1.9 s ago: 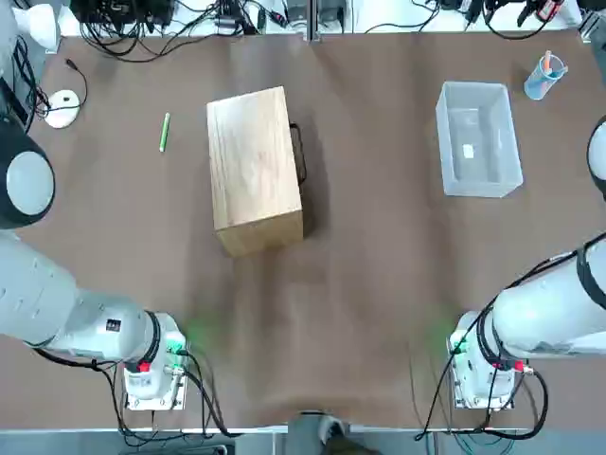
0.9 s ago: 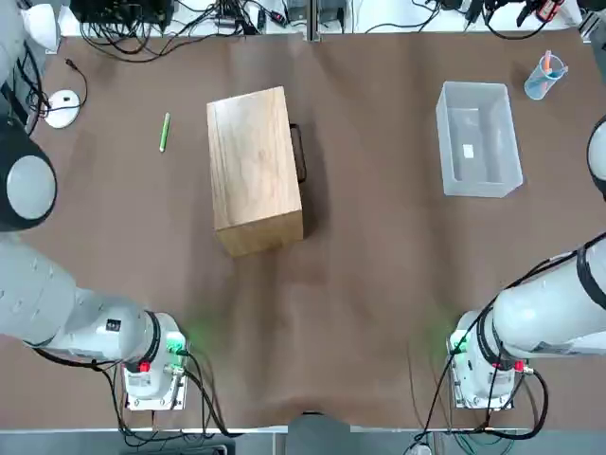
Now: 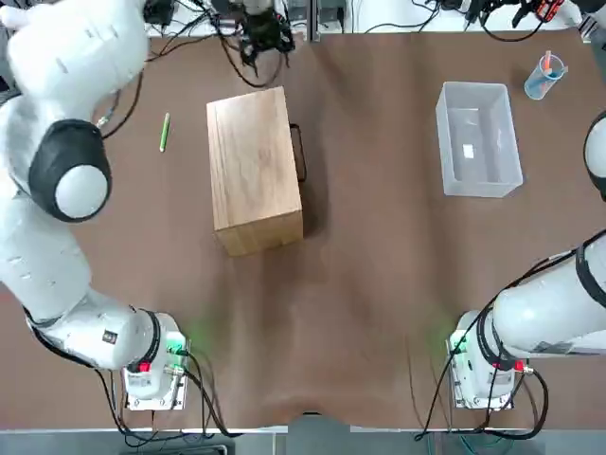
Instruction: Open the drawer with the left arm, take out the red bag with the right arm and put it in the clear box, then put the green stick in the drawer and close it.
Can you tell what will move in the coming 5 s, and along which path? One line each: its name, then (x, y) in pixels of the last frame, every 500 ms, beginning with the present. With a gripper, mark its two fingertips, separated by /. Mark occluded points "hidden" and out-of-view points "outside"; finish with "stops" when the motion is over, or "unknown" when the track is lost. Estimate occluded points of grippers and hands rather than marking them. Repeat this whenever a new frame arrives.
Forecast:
wooden drawer with black handle: (265, 160) (265, 160) (265, 160) (265, 160) (265, 160) (265, 160) (275, 158) (287, 157) (299, 155) (307, 154) (312, 154)
red bag: hidden hidden hidden hidden hidden hidden hidden (303, 147) (310, 146) (318, 144) (322, 145)
left gripper: (256, 74)/(288, 66) (297, 116)/(327, 107) (305, 137)/(333, 130) (303, 146)/(330, 141) (301, 151)/(326, 148) (302, 154)/(323, 151) (310, 156)/(315, 155) (323, 154)/(328, 153) (335, 151)/(340, 150) (343, 148)/(348, 147) (346, 142)/(360, 138)
right gripper: (482, 25)/(514, 27) (472, 27)/(502, 31) (460, 30)/(490, 35) (439, 32)/(470, 41) (429, 35)/(460, 45) (439, 37)/(470, 47) (445, 35)/(475, 46) (448, 34)/(478, 46) (453, 32)/(484, 43) (460, 29)/(490, 39) (461, 23)/(491, 33)

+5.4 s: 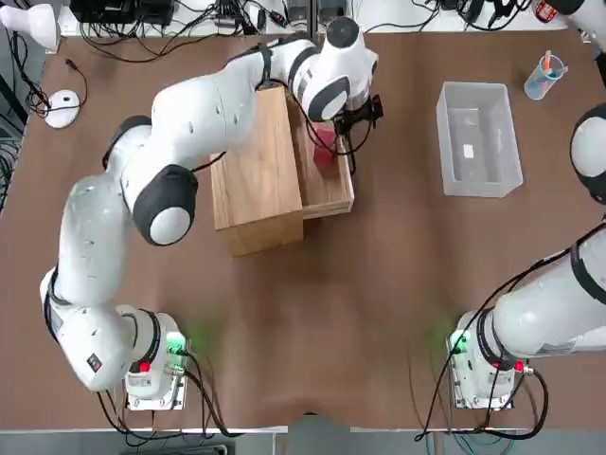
red bag: (325, 146) (325, 146) (325, 146) (325, 146) (325, 146) (325, 146) (323, 152) (323, 152) (325, 143) (344, 108) (383, 88)
green stick: hidden (165, 132) (165, 132) (165, 132) (165, 132) (165, 132) (165, 132) (165, 132) (165, 132) (168, 122) (190, 106)
left gripper: (346, 136)/(373, 128) (300, 104)/(331, 96) (241, 83)/(272, 82) (198, 81)/(227, 79) (163, 86)/(190, 86) (161, 112)/(187, 112) (157, 123)/(179, 121) (157, 129)/(176, 127) (160, 132)/(171, 132) (165, 122)/(171, 121) (187, 105)/(193, 104)
right gripper: (460, 17)/(490, 28) (418, 19)/(441, 44) (370, 52)/(393, 77) (350, 95)/(363, 119) (330, 132)/(334, 158) (328, 138)/(330, 163) (322, 144)/(325, 168) (321, 145)/(323, 166) (323, 135)/(326, 154) (341, 100)/(346, 119) (379, 81)/(389, 96)

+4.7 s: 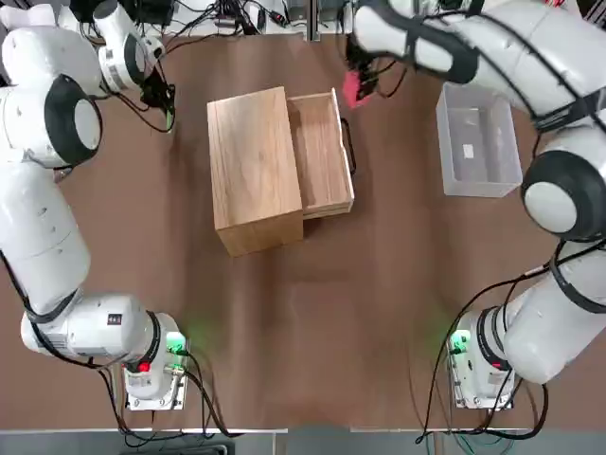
red bag: (355, 88) (402, 89) (448, 89) (483, 106) (482, 128) (478, 137) (471, 143) stops
green stick: (169, 115) (203, 100) (237, 86) (276, 83) (307, 129) (320, 153) (331, 160) (335, 162) stops
left gripper: (167, 115)/(173, 114) (200, 99)/(207, 98) (234, 83)/(240, 82) (273, 82)/(279, 80) (303, 126)/(310, 124) (304, 139)/(317, 137) (286, 122)/(310, 118) (227, 85)/(259, 81) (142, 34)/(178, 32) (109, 30)/(145, 30) (99, 30)/(135, 30)
right gripper: (352, 81)/(359, 100) (397, 81)/(409, 94) (443, 82)/(459, 89) (474, 102)/(494, 103) (473, 127)/(493, 126) (471, 133)/(493, 132) (469, 131)/(493, 131) (448, 116)/(469, 120) (416, 92)/(429, 101) (384, 123)/(386, 131) (362, 140)/(363, 147)

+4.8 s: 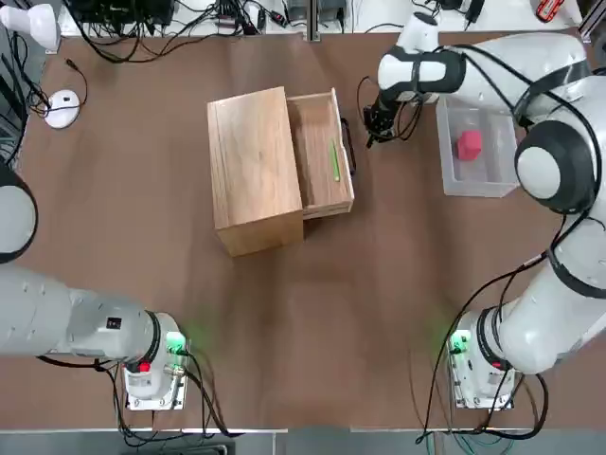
wooden drawer with black handle: (314, 154) (314, 154) (305, 155) (287, 157) (270, 160) stops
green stick: (335, 162) (335, 162) (326, 163) (314, 163) hidden hidden hidden hidden hidden hidden hidden
right gripper: (367, 139)/(368, 147) (354, 140)/(355, 148) (339, 142)/(340, 150) (322, 146)/(323, 154) (305, 150)/(306, 157) (314, 141)/(317, 149) (377, 89)/(392, 100) (441, 37)/(466, 52) outside outside outside

